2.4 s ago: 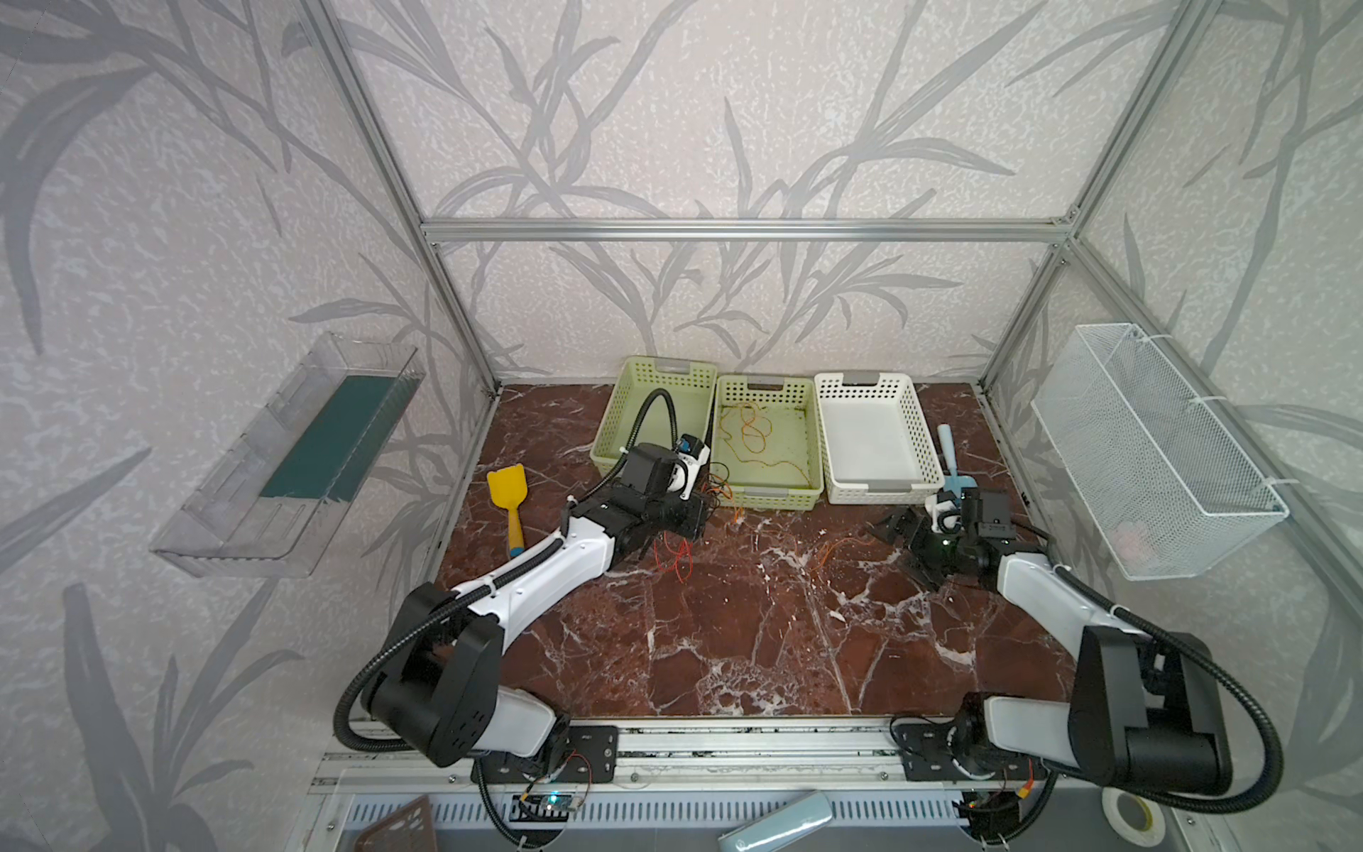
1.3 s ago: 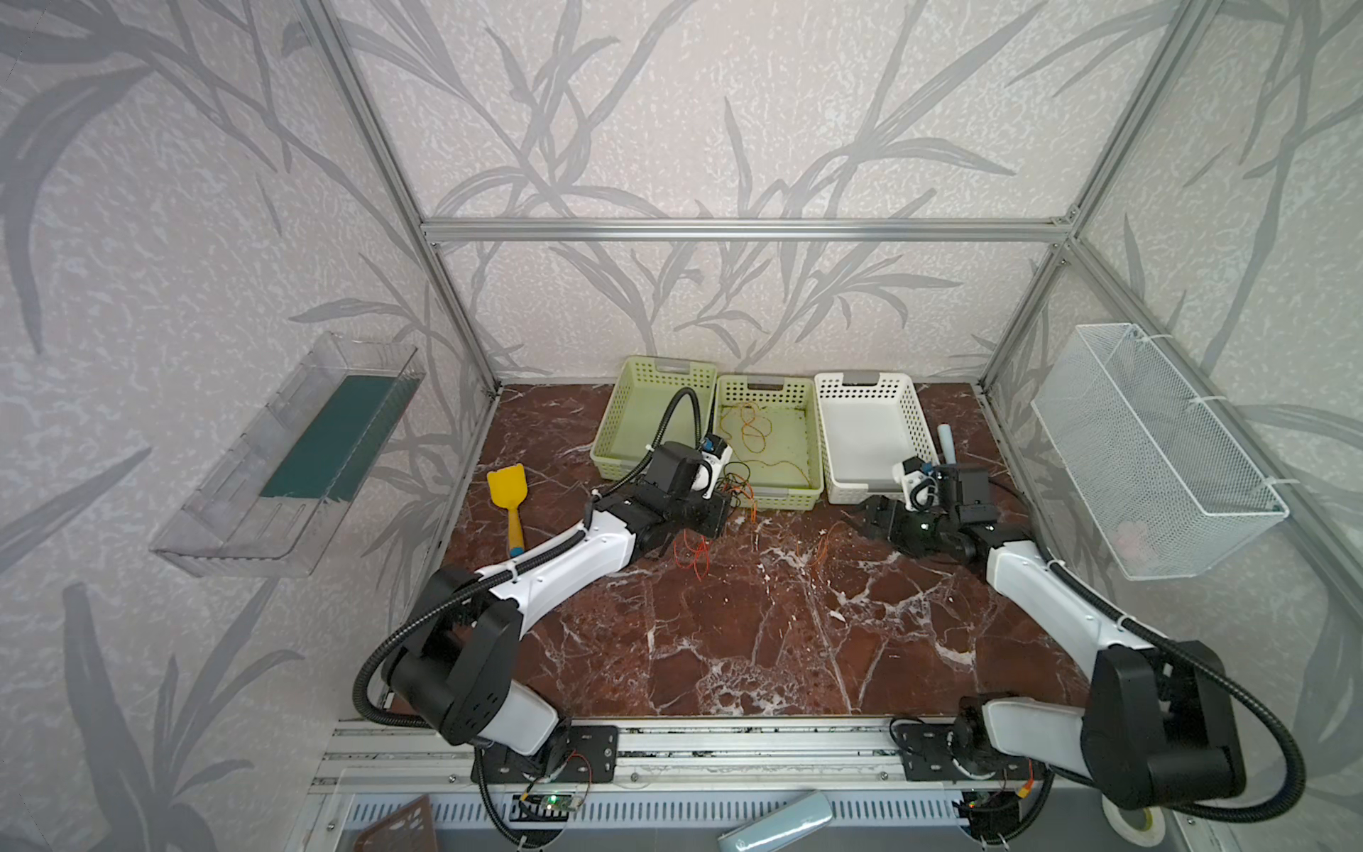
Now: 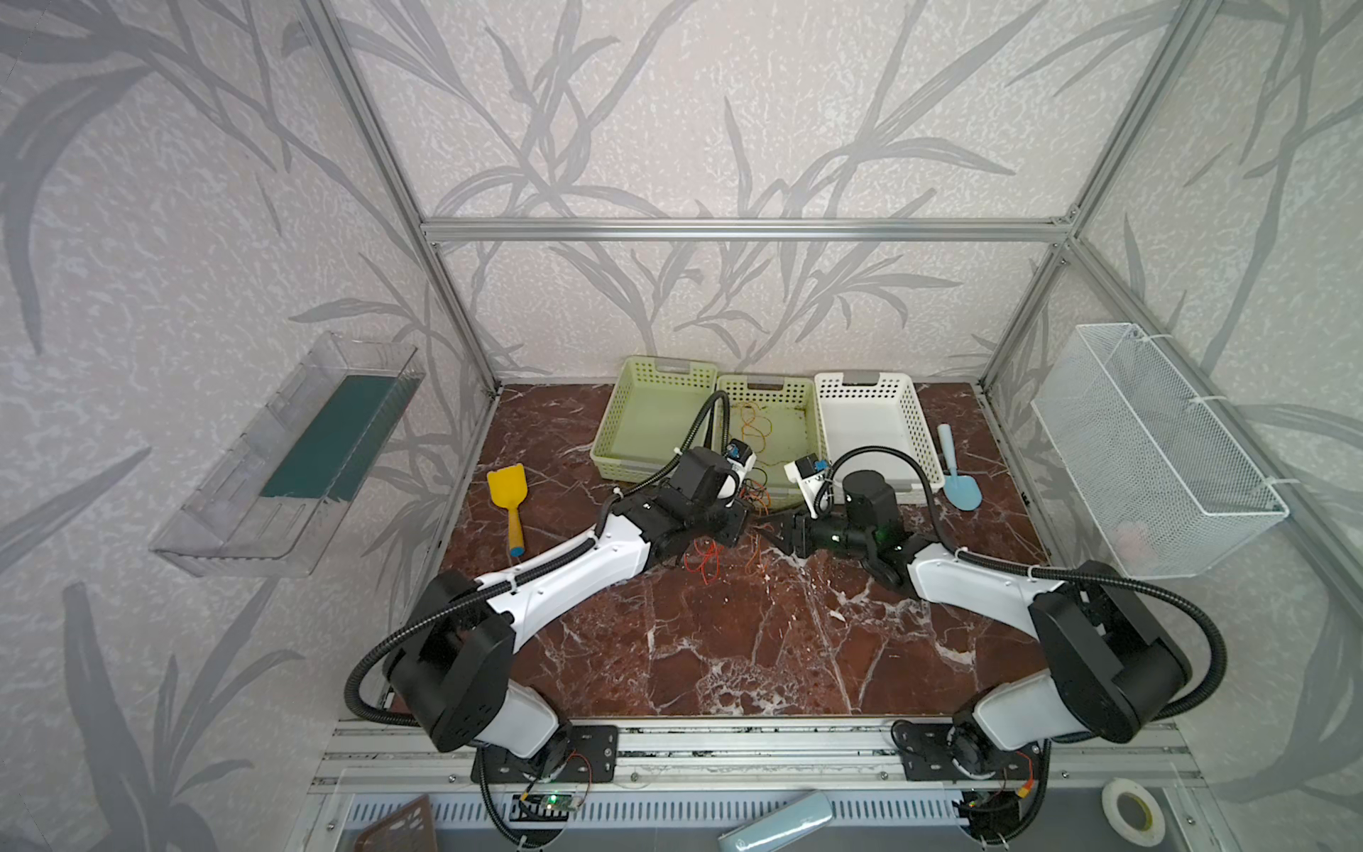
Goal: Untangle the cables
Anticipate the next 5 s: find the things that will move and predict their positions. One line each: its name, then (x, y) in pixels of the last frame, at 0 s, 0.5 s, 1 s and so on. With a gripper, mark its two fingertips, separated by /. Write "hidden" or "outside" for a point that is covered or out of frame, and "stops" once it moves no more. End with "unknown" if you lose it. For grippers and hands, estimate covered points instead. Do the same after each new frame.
orange cable: (769, 545) (754, 543) (782, 501) (787, 483) (792, 465) (797, 447) (788, 456) (781, 462) stops
red cable: (709, 547) (707, 547) (713, 547) (702, 559) (691, 572) (679, 584) (682, 584) (685, 583) (690, 581) (696, 579) (701, 577)
red cable: (713, 545) (711, 545) (718, 545) (706, 557) (694, 568) (681, 579) (684, 579) (687, 579) (694, 576) (701, 573) (707, 571)
black cable: (745, 522) (743, 526) (737, 530) (726, 535) (716, 540) (705, 545) (707, 545) (710, 545) (714, 546) stops
robot's left gripper: (742, 507)/(743, 508) (736, 503)/(737, 504) (748, 503)/(749, 504) (709, 529)/(710, 530) (705, 540)/(706, 541) (701, 548)/(702, 548) (704, 547)/(705, 547) (712, 532)/(714, 533) (689, 527)/(731, 548) (737, 469)/(776, 490) (769, 436)/(783, 441)
robot's right gripper: (753, 524)/(766, 517) (765, 523)/(765, 523) (819, 501)/(819, 501) (857, 505)/(857, 505) (858, 487)/(858, 487) (824, 415)/(824, 415) (754, 436)/(777, 428) (753, 455)/(784, 448) (750, 451)/(780, 448) (753, 427)/(781, 430) (754, 428)/(779, 436)

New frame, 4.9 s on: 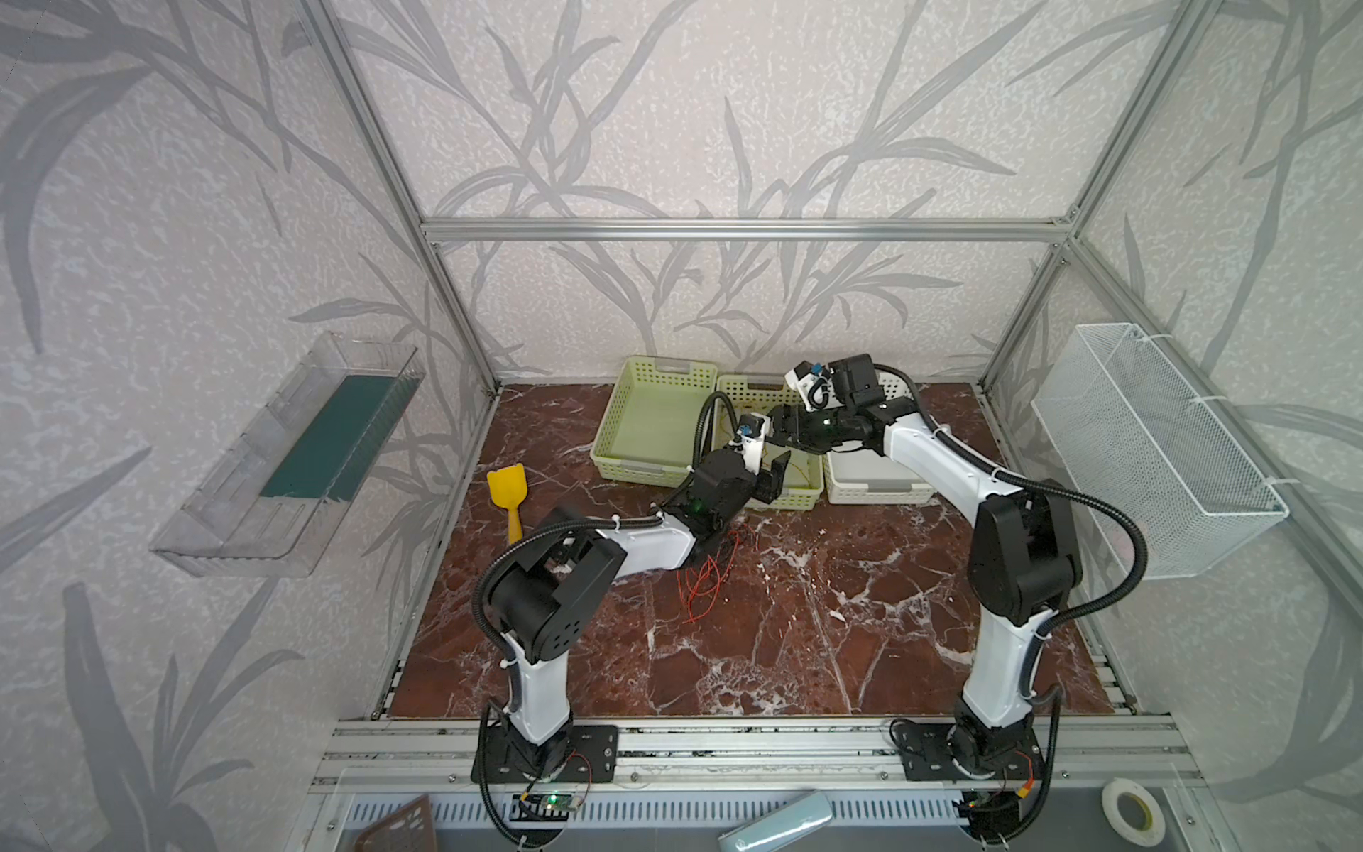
red cable: (701, 577) (701, 577) (701, 577) (701, 577) (701, 577) (701, 577) (701, 577) (701, 579) (711, 576) (724, 563) (726, 555)
red cable: (707, 571) (707, 571) (707, 571) (707, 571) (707, 571) (707, 571) (707, 571) (707, 574) (717, 575) (732, 568) (740, 568)
black cable: (722, 547) (722, 547) (722, 547) (722, 547) (722, 547) (722, 549) (722, 551) (720, 557) (727, 560) (740, 562) (748, 566)
robot's left gripper: (758, 440)/(788, 453) (774, 441)/(774, 441) (750, 428)/(793, 443) (722, 443)/(764, 460) (654, 538)/(683, 544) (655, 569)/(684, 571) (673, 586)/(679, 586) (688, 570)/(688, 570) (712, 556)/(712, 556) (711, 528)/(711, 528) (701, 501)/(701, 501)
robot's right gripper: (753, 431)/(779, 438) (781, 390)/(803, 404) (806, 380)/(833, 389) (833, 430)/(865, 432) (796, 524)/(822, 514) (765, 547)/(785, 535) (734, 553)/(752, 539) (704, 561)/(726, 544) (705, 556)/(732, 539) (727, 558)/(756, 544) (733, 561)/(762, 546)

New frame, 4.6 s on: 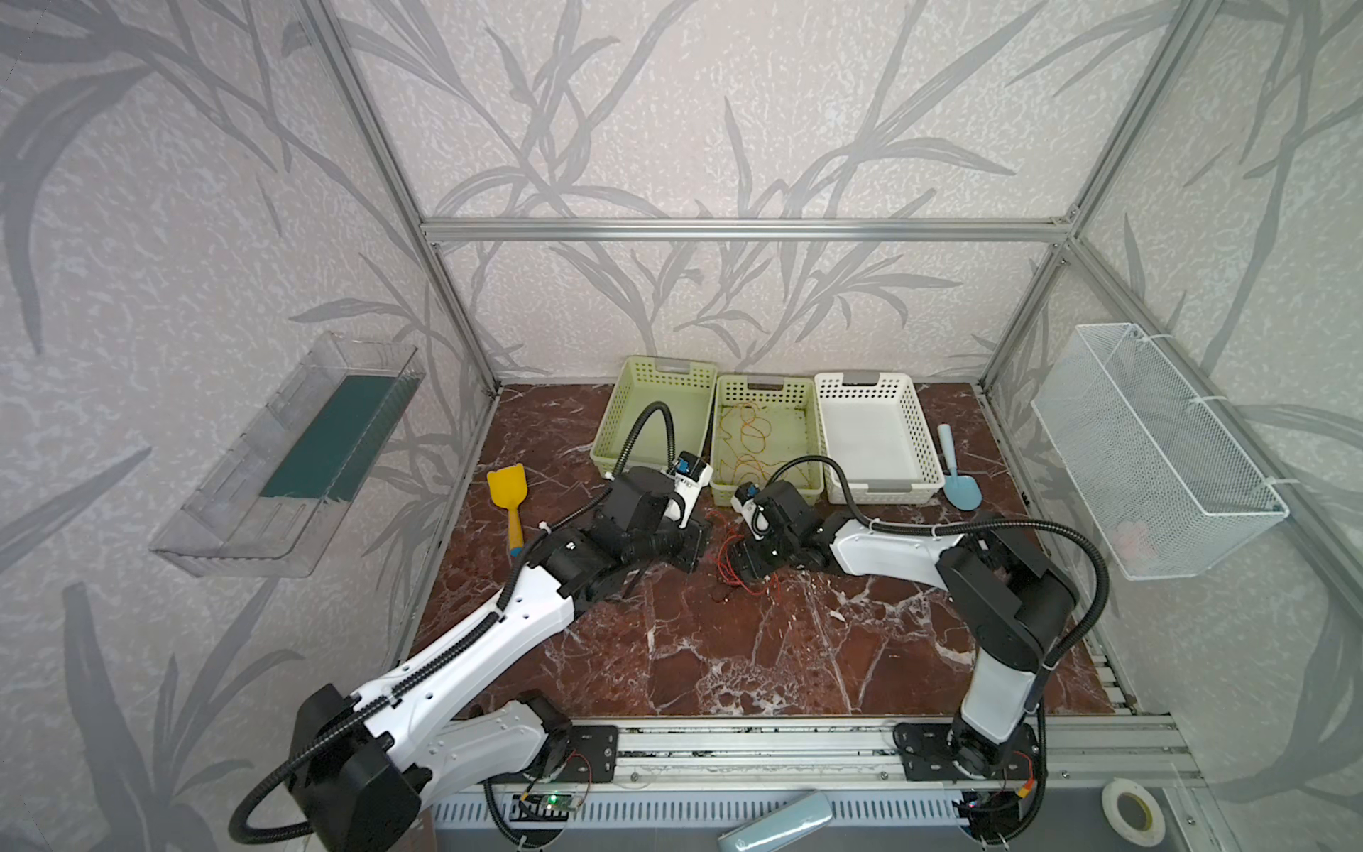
red cable: (726, 560) (726, 554) (713, 539) (709, 524) (705, 473) (699, 443) (695, 422) (686, 389) (670, 347) (640, 351) (660, 413)
robot's left gripper: (710, 523)/(710, 523) (697, 502)/(697, 502) (664, 526)/(665, 526) (662, 483)/(662, 483) (654, 434)/(654, 434) (646, 398)/(646, 398) (636, 357)/(636, 357) (640, 315)/(641, 315) (610, 274)/(610, 274) (603, 281)/(603, 281) (620, 381)/(620, 381)

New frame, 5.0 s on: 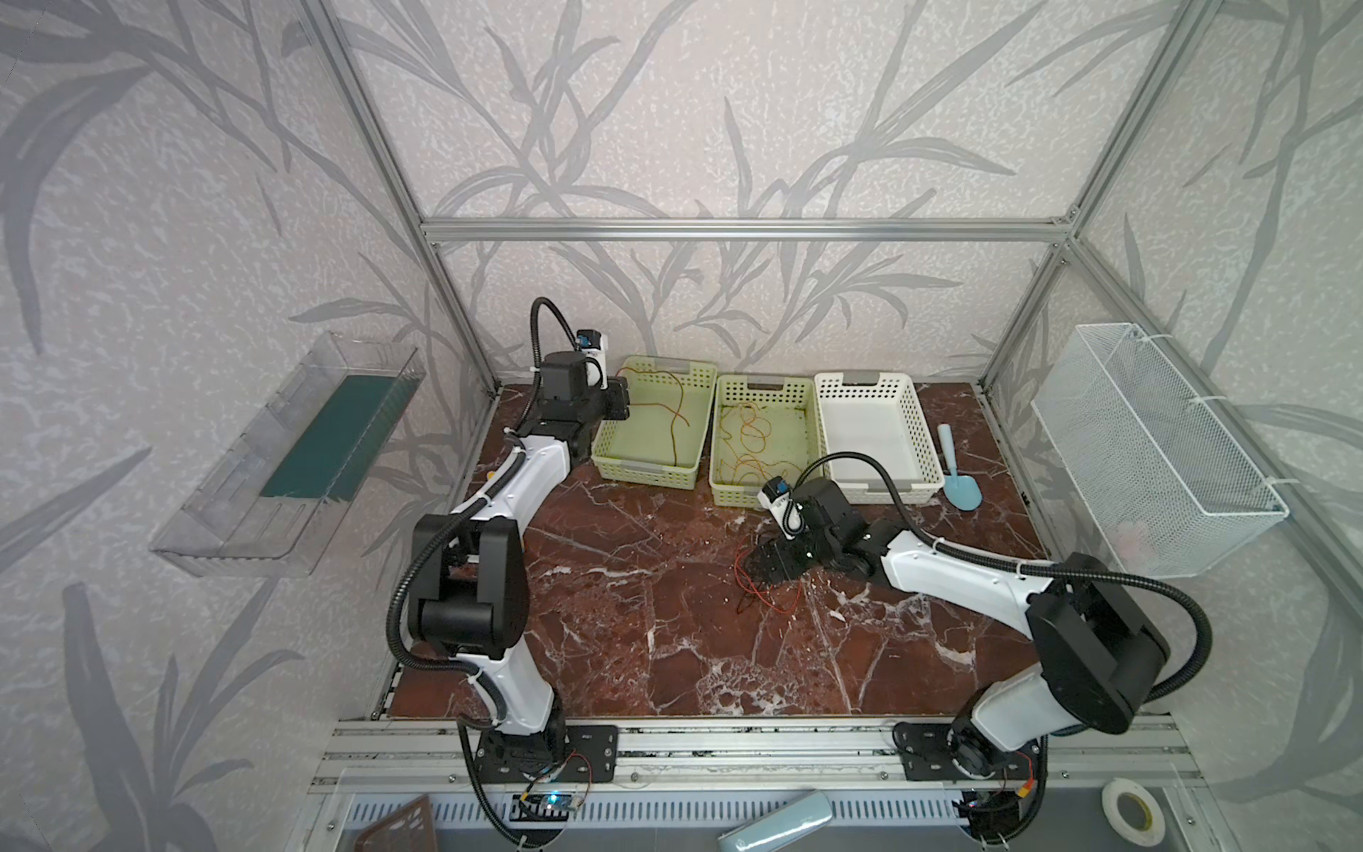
robot's left gripper: (620, 381)/(620, 381) (614, 408)/(614, 408) (607, 432)/(628, 428) (616, 412)/(651, 414) (706, 523)/(724, 530) (732, 526)/(748, 533) (734, 528)/(755, 539) (745, 533)/(746, 533) (747, 514)/(747, 514) (763, 498)/(763, 498) (769, 450)/(769, 450)
robot's right gripper: (752, 557)/(783, 539) (759, 562)/(790, 544) (769, 558)/(803, 540) (785, 557)/(819, 543) (789, 565)/(819, 554) (791, 570)/(820, 559) (789, 570)/(817, 559) (788, 570)/(816, 560) (773, 541)/(801, 535) (756, 548)/(784, 543) (759, 564)/(786, 560)

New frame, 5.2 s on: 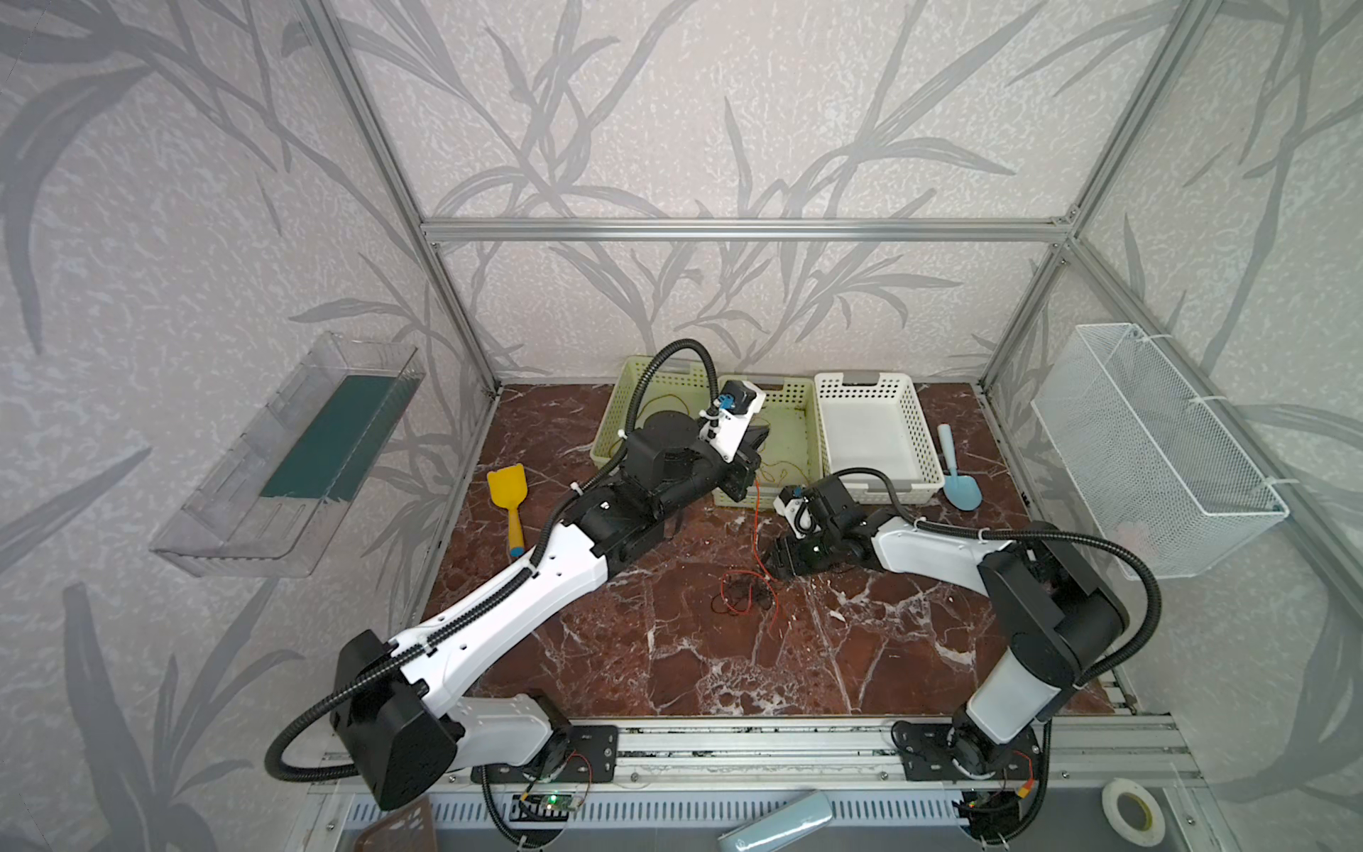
red cable: (747, 556) (754, 526) (752, 507) (755, 507) (759, 507) (771, 500) (789, 488) (789, 445) (764, 397) (734, 388) (698, 428)
black cable: (747, 588) (754, 576) (765, 562) (762, 561) (759, 561) (766, 562) (770, 568) (775, 579) (777, 585) stops
robot's left gripper: (766, 430)/(766, 430) (765, 388)/(765, 388) (765, 368)/(765, 368) (771, 371)/(771, 371) (790, 369)/(790, 369) (817, 374)/(817, 374) (845, 324)/(845, 324) (830, 248)/(831, 248) (760, 190)/(760, 190) (694, 156)/(694, 157) (643, 157)/(644, 157)
robot's right gripper: (761, 566)/(787, 561) (760, 565)/(786, 560) (782, 547)/(814, 539) (802, 533)/(834, 511) (773, 541)/(798, 516) (746, 542)/(762, 520) (748, 554)/(756, 545) (751, 570)/(759, 562) (754, 581)/(763, 574) stops

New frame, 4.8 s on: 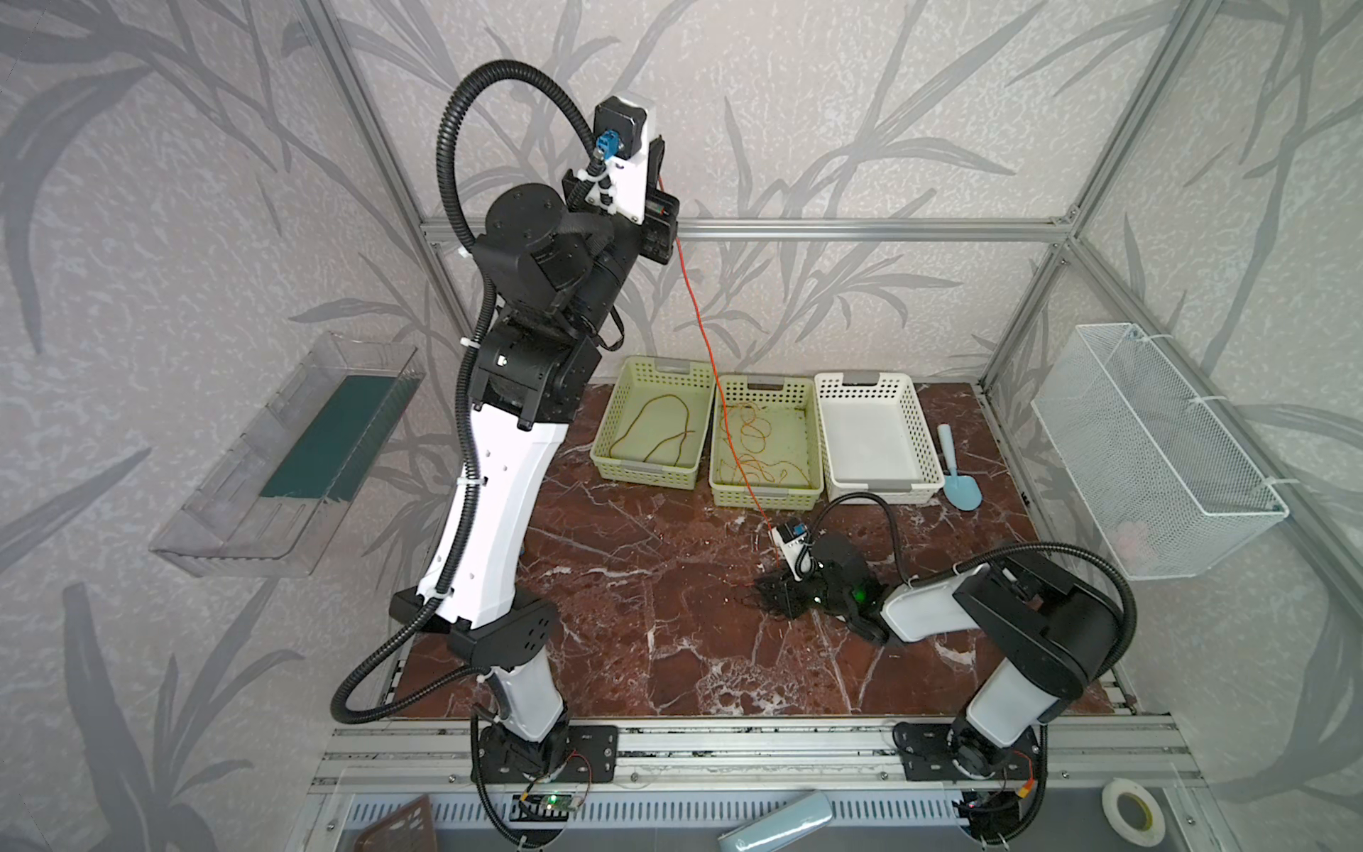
red cable: (718, 392) (669, 481) (685, 503) (690, 513) (695, 515) (720, 520) (740, 522) (756, 499) (739, 423) (674, 342) (653, 352)
black cable: (779, 588) (790, 584) (804, 578) stops
robot's left gripper: (656, 146)/(656, 146) (607, 274)/(607, 274) (580, 441)/(580, 441) (563, 499)/(601, 493) (549, 485)/(608, 481) (621, 475)/(666, 492) (744, 500)/(773, 538) (764, 499)/(764, 499) (733, 399)/(733, 399) (667, 254)/(667, 255) (654, 260)/(654, 260)
robot's right gripper: (755, 584)/(765, 578) (772, 575)/(781, 570) (791, 563)/(800, 558) (788, 559)/(796, 553) (797, 557)/(805, 551) (799, 553)/(808, 548) (795, 550)/(804, 545) (791, 555)/(802, 549) (785, 565)/(805, 556) stops

